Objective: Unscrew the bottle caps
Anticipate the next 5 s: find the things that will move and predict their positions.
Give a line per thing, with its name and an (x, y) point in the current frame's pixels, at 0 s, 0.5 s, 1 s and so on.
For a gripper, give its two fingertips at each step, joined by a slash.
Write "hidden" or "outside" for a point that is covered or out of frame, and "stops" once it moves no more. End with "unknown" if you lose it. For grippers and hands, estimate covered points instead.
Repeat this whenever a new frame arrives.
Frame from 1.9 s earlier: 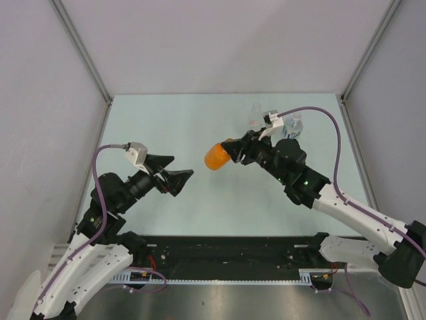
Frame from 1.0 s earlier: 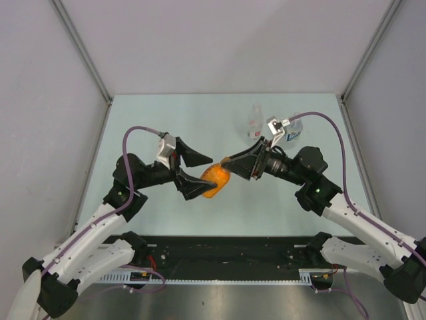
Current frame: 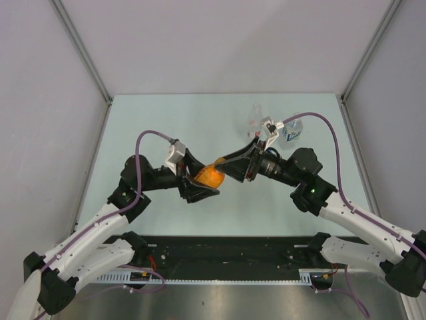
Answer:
orange juice bottle: (209, 176) (210, 173) (210, 166) (210, 165) (209, 164) (208, 164) (207, 166) (212, 176) (217, 198) (218, 207) (218, 207)
orange bottle cap: (220, 163) (221, 161) (219, 154) (217, 152) (216, 151) (214, 150) (215, 152) (221, 162) (225, 184) (227, 194) (226, 194)
robot's left gripper: (218, 175)/(219, 191) (216, 172)/(220, 187) (211, 163)/(222, 178) (204, 160)/(219, 173) (203, 158)/(218, 171) (203, 159)/(219, 171) (203, 160)/(217, 176) (222, 171)/(226, 190) (231, 199)/(222, 218) (231, 209)/(219, 226) (231, 209)/(220, 226)
robot's right gripper: (216, 165)/(218, 159) (220, 159)/(227, 150) (223, 142)/(235, 140) (217, 147)/(228, 146) (214, 150)/(226, 150) (214, 150)/(218, 150) (212, 153)/(217, 150) (219, 164)/(221, 157) (224, 191)/(222, 180) (228, 201)/(223, 190) (227, 200)/(223, 189)

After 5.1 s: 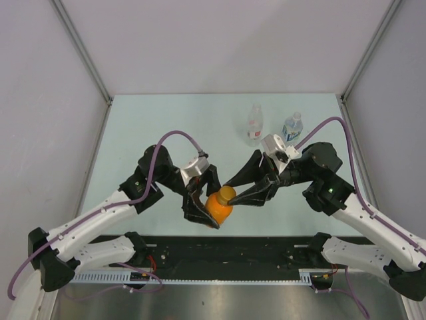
orange juice bottle: (218, 207) (223, 196) (213, 176) (202, 154) (205, 155) (211, 163) (212, 165) (212, 166) (214, 172) (217, 186) (214, 200)
orange bottle cap: (226, 194) (230, 185) (218, 164) (204, 141) (208, 141) (215, 150) hidden (218, 151) (221, 158) (226, 172) (238, 195)
robot's left gripper: (231, 208)/(220, 225) (234, 199)/(226, 217) (226, 172)/(227, 192) (205, 146)/(218, 160) (203, 150)/(218, 164) (212, 158)/(225, 174) (213, 159)/(225, 175) (212, 159)/(225, 175) (213, 161)/(225, 177) (230, 185)/(226, 207) (232, 208)/(216, 225)
robot's right gripper: (227, 201)/(223, 187) (225, 205)/(219, 181) (226, 198)/(226, 171) (228, 172)/(240, 152) (224, 143)/(241, 134) (214, 142)/(231, 135) (208, 147)/(224, 141) (210, 150)/(222, 146) (211, 153)/(219, 148) (218, 181)/(219, 168) (231, 210)/(226, 193)

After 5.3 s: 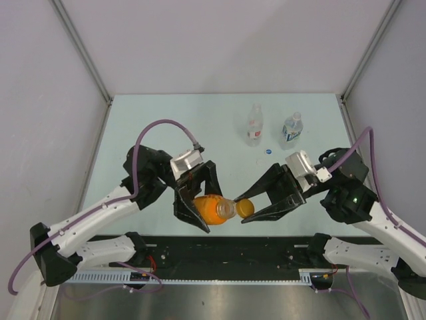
orange juice bottle: (213, 209) (203, 185) (178, 159) (170, 157) (171, 158) (173, 160) (176, 159) (186, 158) (199, 160) (208, 164) (208, 164)
orange bottle cap: (245, 208) hidden hidden hidden hidden hidden (224, 166) (224, 166) (224, 166) (224, 166) hidden
robot's left gripper: (228, 212)/(211, 229) (220, 175)/(217, 195) (181, 152)/(195, 163) (171, 157)/(185, 166) (172, 159)/(187, 168) (173, 159)/(188, 169) (175, 160)/(190, 169) (183, 156)/(196, 166) (208, 161)/(215, 179) (215, 159)/(221, 176) (215, 159)/(221, 176)
robot's right gripper: (241, 219)/(234, 203) (257, 145)/(265, 135) (236, 153)/(245, 150) (227, 164)/(235, 162) (222, 167)/(229, 165) (218, 165)/(228, 162) (220, 163)/(233, 161) (212, 135)/(228, 131) (234, 142)/(242, 135) (216, 159)/(225, 149) (212, 159)/(225, 150)

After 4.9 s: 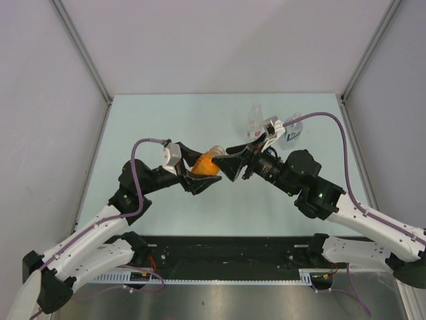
orange juice bottle: (207, 163) (210, 167) (214, 168) (217, 166) (222, 155) (216, 145) (215, 146) (214, 147) (214, 147) (214, 147) hidden
robot's left gripper: (215, 158)/(221, 176) (219, 162)/(224, 180) (221, 165)/(226, 182) (213, 159)/(224, 181) (171, 154)/(193, 167) (147, 164)/(171, 172) (143, 168)/(168, 176) (155, 169)/(179, 177) (157, 169)/(181, 178) (158, 170)/(181, 179) (161, 172)/(184, 181)
robot's right gripper: (213, 158)/(226, 149) (210, 159)/(221, 151) (212, 159)/(219, 153) (217, 156)/(225, 150) (222, 142)/(232, 137) (210, 134)/(220, 131) (206, 130)/(216, 127) (210, 134)/(219, 132) (211, 134)/(219, 132) (209, 136)/(219, 134) (206, 144)/(221, 140)

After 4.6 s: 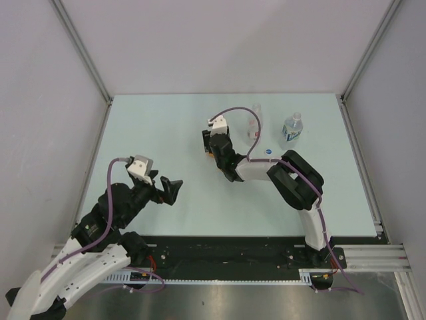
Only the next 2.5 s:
robot's left gripper: (159, 171)/(182, 180) (161, 171)/(184, 181) (162, 170)/(184, 180) (162, 170)/(184, 179) (172, 163)/(195, 171) (162, 157)/(186, 156)
robot's right gripper: (208, 138)/(219, 135) (206, 144)/(222, 140) (201, 142)/(220, 137) (201, 135)/(223, 130) (242, 161)/(265, 155) (256, 186)/(277, 181)

